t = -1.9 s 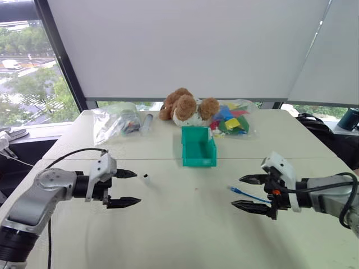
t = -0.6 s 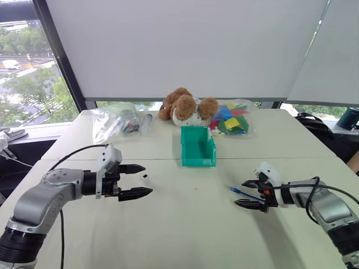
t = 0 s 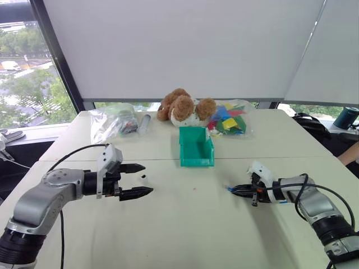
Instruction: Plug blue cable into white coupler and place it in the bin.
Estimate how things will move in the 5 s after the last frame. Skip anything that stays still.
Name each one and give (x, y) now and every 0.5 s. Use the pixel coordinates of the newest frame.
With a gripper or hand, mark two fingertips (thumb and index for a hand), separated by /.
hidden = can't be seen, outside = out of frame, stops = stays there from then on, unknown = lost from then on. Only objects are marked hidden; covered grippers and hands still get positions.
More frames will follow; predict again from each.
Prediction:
blue network cable: (259, 198) (210, 201) (204, 202) (198, 203) (208, 181) (221, 157) (226, 148) (229, 144) (226, 139) (217, 137) (213, 137)
left gripper: (146, 168)/(154, 189) (150, 170)/(157, 193) (162, 184)/(165, 208) (174, 197)/(173, 224) (183, 184)/(182, 192) (192, 166)/(191, 169) (194, 159)/(193, 163) (195, 159)/(194, 163) (181, 148)/(189, 168) (139, 156)/(150, 175) (139, 174)/(150, 189)
right gripper: (232, 189)/(231, 192) (183, 202)/(182, 206) (195, 195)/(192, 211) (206, 189)/(203, 215) (207, 186)/(198, 206) (200, 173)/(193, 181) (190, 159)/(187, 161) (193, 156)/(192, 159) (191, 155)/(190, 158) (185, 163)/(183, 166) (182, 165)/(180, 168)
human hand: outside outside outside outside outside outside outside (345, 161)/(352, 169) (337, 156)/(343, 164) outside outside

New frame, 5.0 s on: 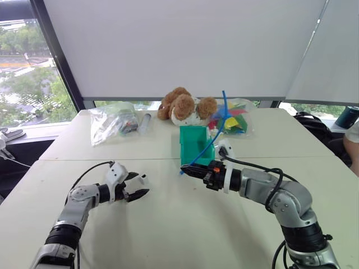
blue network cable: (213, 137) (217, 138) (204, 148) (191, 159) (181, 169) (183, 173) (176, 177) (175, 175) (176, 173) (184, 160) (197, 119)
white coupler: (145, 179) (153, 180) (166, 188) (179, 196) (190, 203) (192, 204) (190, 205) (187, 205) (186, 207) (188, 197) (191, 155)
left gripper: (139, 174)/(150, 189) (155, 179)/(160, 183) (168, 187)/(172, 192) (180, 194)/(184, 202) (190, 201)/(194, 209) (192, 201)/(196, 209) (190, 202)/(194, 209) (188, 203)/(192, 210) (188, 199)/(190, 214) (180, 188)/(182, 212) (161, 169)/(170, 187)
right gripper: (182, 165)/(180, 168) (187, 168)/(185, 170) (186, 176)/(185, 179) (185, 185)/(186, 189) (185, 192)/(186, 197) (188, 194)/(190, 198) (185, 194)/(186, 199) (184, 195)/(185, 200) (183, 195)/(184, 200) (187, 185)/(187, 189) (192, 145)/(191, 147)
human hand: outside outside outside outside (339, 157)/(344, 164) (337, 151)/(339, 158) (331, 151)/(332, 156) (327, 153)/(329, 158) (328, 155)/(332, 161) (334, 156)/(339, 163) (339, 157)/(345, 165)

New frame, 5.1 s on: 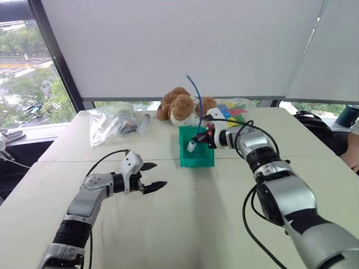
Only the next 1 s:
blue network cable: (199, 110) (205, 114) (203, 120)
white coupler: (191, 146) (201, 144) (203, 145)
left gripper: (158, 165)/(168, 182) (155, 157)/(167, 173) (155, 156)/(168, 171)
right gripper: (193, 137)/(192, 139) (198, 118)/(195, 120) (208, 114)/(204, 115)

